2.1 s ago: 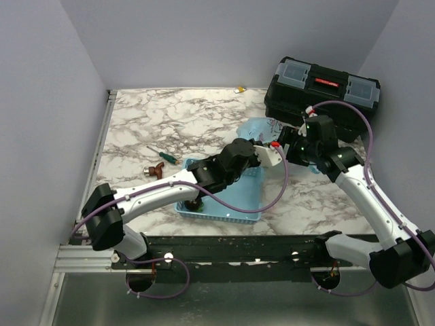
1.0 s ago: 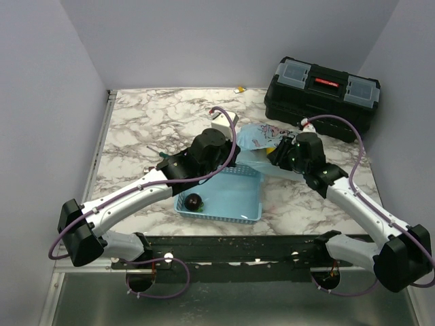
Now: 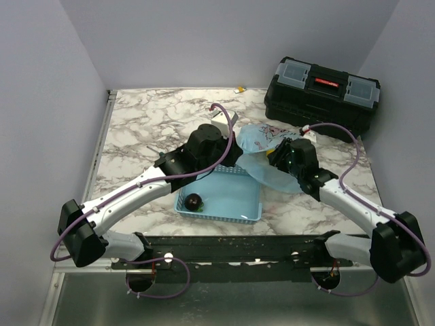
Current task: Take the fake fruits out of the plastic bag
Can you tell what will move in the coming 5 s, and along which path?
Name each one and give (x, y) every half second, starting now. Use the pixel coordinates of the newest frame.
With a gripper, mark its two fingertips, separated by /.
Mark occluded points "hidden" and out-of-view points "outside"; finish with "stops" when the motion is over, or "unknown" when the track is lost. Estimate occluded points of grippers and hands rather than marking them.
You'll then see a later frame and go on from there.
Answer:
yellow mango: (273, 150) (272, 148) hidden (272, 146) (275, 149) (269, 164) (263, 172) (243, 195) (224, 199) (216, 203) (221, 208)
robot's left gripper: (243, 151)/(243, 151) (243, 151)/(243, 152) (244, 154)/(244, 154) (245, 155)/(245, 155) (245, 160)/(245, 160) (241, 159)/(241, 159) (232, 160)/(232, 160) (230, 155)/(230, 155) (226, 151)/(226, 151) stops
robot's right gripper: (269, 155)/(279, 159) (268, 150)/(282, 155) (268, 150)/(285, 155) (271, 150)/(282, 153) (272, 152)/(283, 155) (267, 167)/(277, 168) (265, 175)/(275, 176) (244, 198)/(252, 195) (224, 206)/(231, 198) (219, 208)/(226, 200) (222, 208)/(233, 196)

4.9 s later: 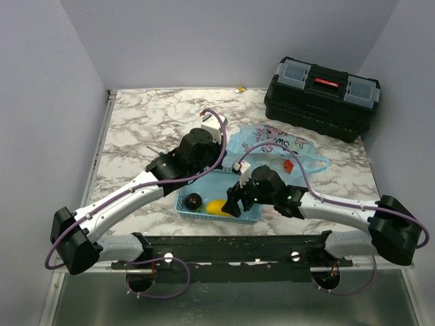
round red fruit: hidden hidden hidden hidden (256, 144) (254, 143) hidden (263, 154) (261, 158) (235, 190) (243, 196)
robot's left gripper: (226, 152)/(226, 152) (226, 151)/(226, 151) (228, 152)/(228, 152) (233, 155)/(233, 155) (236, 158)/(236, 158) (238, 159)/(238, 159) (238, 160)/(238, 160) (235, 161)/(235, 161) stops
robot's right gripper: (222, 209)/(232, 197) (238, 183)/(251, 178) (258, 161)/(270, 164) (246, 154)/(261, 159) (248, 141)/(265, 148) (247, 136)/(263, 143) (247, 137)/(257, 141) (257, 148)/(268, 152) (262, 154)/(273, 155) (234, 190)/(243, 184) (238, 194)/(249, 191)

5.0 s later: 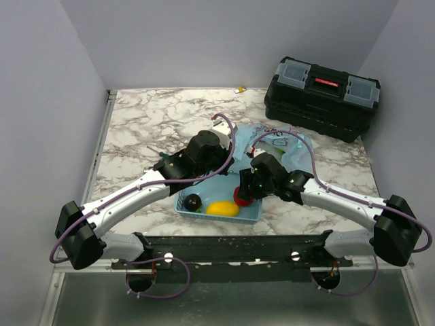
light blue plastic bag: (271, 149) (271, 149) (271, 149) (271, 149) (271, 150) (272, 151) (275, 152) (282, 153) stops
robot's left gripper: (234, 160)/(234, 160) (234, 160)/(234, 160) (234, 160)/(234, 160) (234, 160)/(234, 160) (234, 160)/(234, 160) (238, 160)/(238, 160) (245, 166)/(245, 166) (251, 172)/(251, 172) stops
robot's right gripper: (239, 195)/(251, 191) (241, 196)/(253, 193) (236, 196)/(252, 192) (239, 185)/(253, 182) (258, 158)/(270, 159) (259, 155)/(267, 156) (275, 147)/(284, 150) (288, 146)/(304, 156) (291, 155)/(306, 166) (289, 156)/(302, 164) (282, 151)/(296, 158)

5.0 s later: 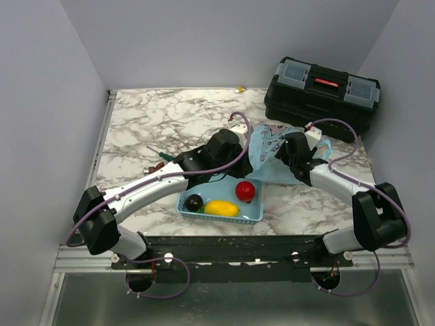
light blue plastic bag: (285, 153) (283, 153) (279, 148) (277, 147) (277, 147) (277, 147) (277, 148) (277, 148) (277, 151) (279, 153) (281, 149)
red-orange fruit: hidden (283, 147) (255, 175) (237, 191) (248, 199) (247, 208) stops
robot's left gripper: (253, 170)/(253, 170) (253, 166)/(253, 166) (245, 159)/(245, 159) (242, 154)/(242, 154) (244, 156)/(244, 156) (245, 157)/(245, 157) (248, 157)/(248, 157) (248, 158)/(248, 158) (252, 161)/(252, 161) stops
robot's right gripper: (282, 151)/(296, 158) (270, 142)/(283, 146) (247, 177)/(257, 176) (225, 198)/(235, 192) (235, 200)/(247, 193) (237, 200)/(252, 193) (240, 187)/(256, 182) (260, 165)/(276, 166) (268, 152)/(281, 155) (273, 145)/(284, 150) (280, 135)/(295, 143)

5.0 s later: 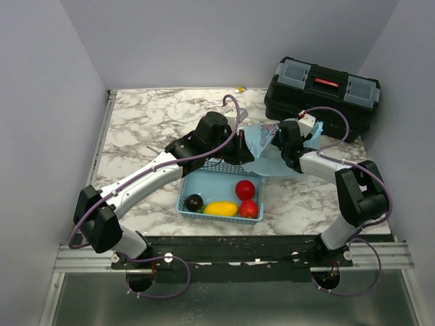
light blue plastic bag: (281, 149) (281, 141) (279, 139) (281, 139) (284, 141) (291, 147) (296, 146) (295, 144) (288, 147) (287, 144) (285, 143)
green apple: hidden (280, 134) hidden hidden (286, 137) (285, 145) (284, 141) (286, 133) (283, 137) (272, 156) (238, 186)
robot's left gripper: (254, 158)/(254, 158) (254, 159)/(255, 159) (256, 163)/(256, 163) (257, 164)/(257, 164) (257, 164)/(257, 165) (258, 167)/(258, 167) (266, 173)/(266, 173) (266, 174)/(266, 174) (257, 163)/(257, 163) (254, 153)/(254, 153) (249, 149)/(249, 149)
robot's right gripper: (280, 137)/(294, 144) (277, 132)/(294, 141) (277, 130)/(293, 139) (279, 129)/(294, 138) (279, 134)/(294, 142) (275, 142)/(290, 148) (271, 137)/(282, 146) (274, 124)/(284, 137) (277, 137)/(290, 145) (271, 156)/(284, 157) (232, 197)/(243, 187)

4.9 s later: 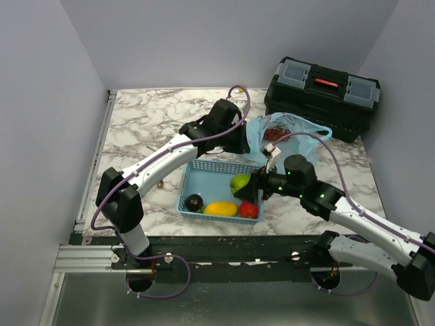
dark purple fruit: (194, 202) (194, 202) (195, 202) (200, 201) (204, 200) stops
green apple: (241, 185) (220, 192) (222, 186) (223, 187) (226, 187) stops
robot's left gripper: (249, 150)/(249, 150) (245, 149)/(246, 150) (244, 150)/(244, 150) (243, 151)/(243, 151) (242, 150)/(242, 150) (242, 150)/(242, 150) (243, 151)/(243, 151) (245, 158)/(245, 158) (253, 165)/(253, 165) (255, 167)/(255, 167) (256, 168)/(256, 168)
robot's right gripper: (236, 193)/(247, 184) (213, 200)/(227, 188) (216, 194)/(231, 184) (216, 195)/(231, 185) (216, 195)/(233, 184) (223, 185)/(240, 176) (255, 170)/(271, 167) (267, 147)/(278, 149) (274, 159)/(282, 161) (274, 148)/(282, 152) (270, 137)/(281, 146)

